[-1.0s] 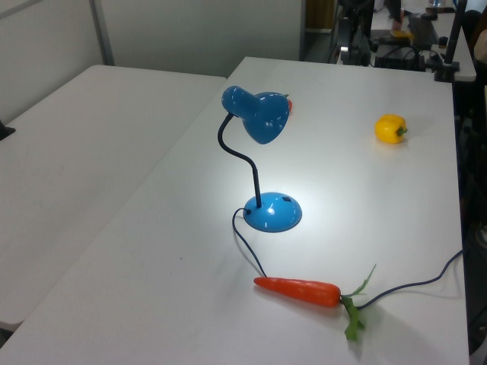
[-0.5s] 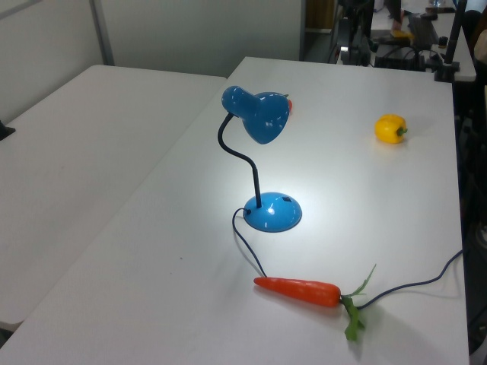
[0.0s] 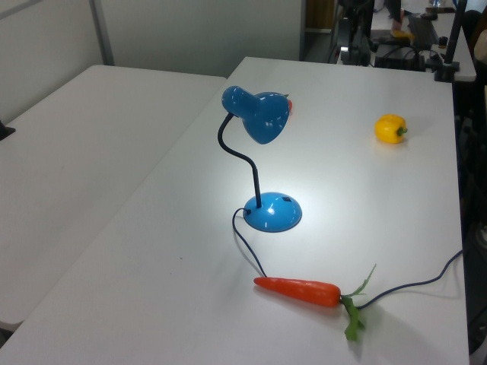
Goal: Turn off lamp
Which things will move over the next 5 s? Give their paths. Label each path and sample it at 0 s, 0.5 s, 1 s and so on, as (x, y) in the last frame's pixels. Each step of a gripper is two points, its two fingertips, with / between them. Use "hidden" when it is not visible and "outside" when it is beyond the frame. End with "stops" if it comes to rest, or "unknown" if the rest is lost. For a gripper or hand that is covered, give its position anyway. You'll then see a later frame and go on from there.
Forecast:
gripper: (357, 45)/(346, 60) (352, 55)/(349, 60) (351, 59)/(351, 59) (331, 92)/(331, 92) (315, 131)/(315, 131) (306, 153)/(306, 154) (302, 180)/(302, 181) (298, 192)/(298, 192) (292, 195)/(292, 195) stops

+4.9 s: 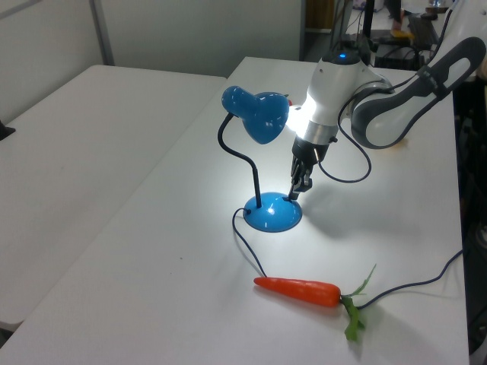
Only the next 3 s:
gripper: (292, 198)/(292, 198) (291, 198)/(291, 198) (294, 199)/(294, 199) (318, 186)/(318, 186) (324, 159)/(324, 159) (335, 104)/(335, 104) (351, 61)/(350, 63)

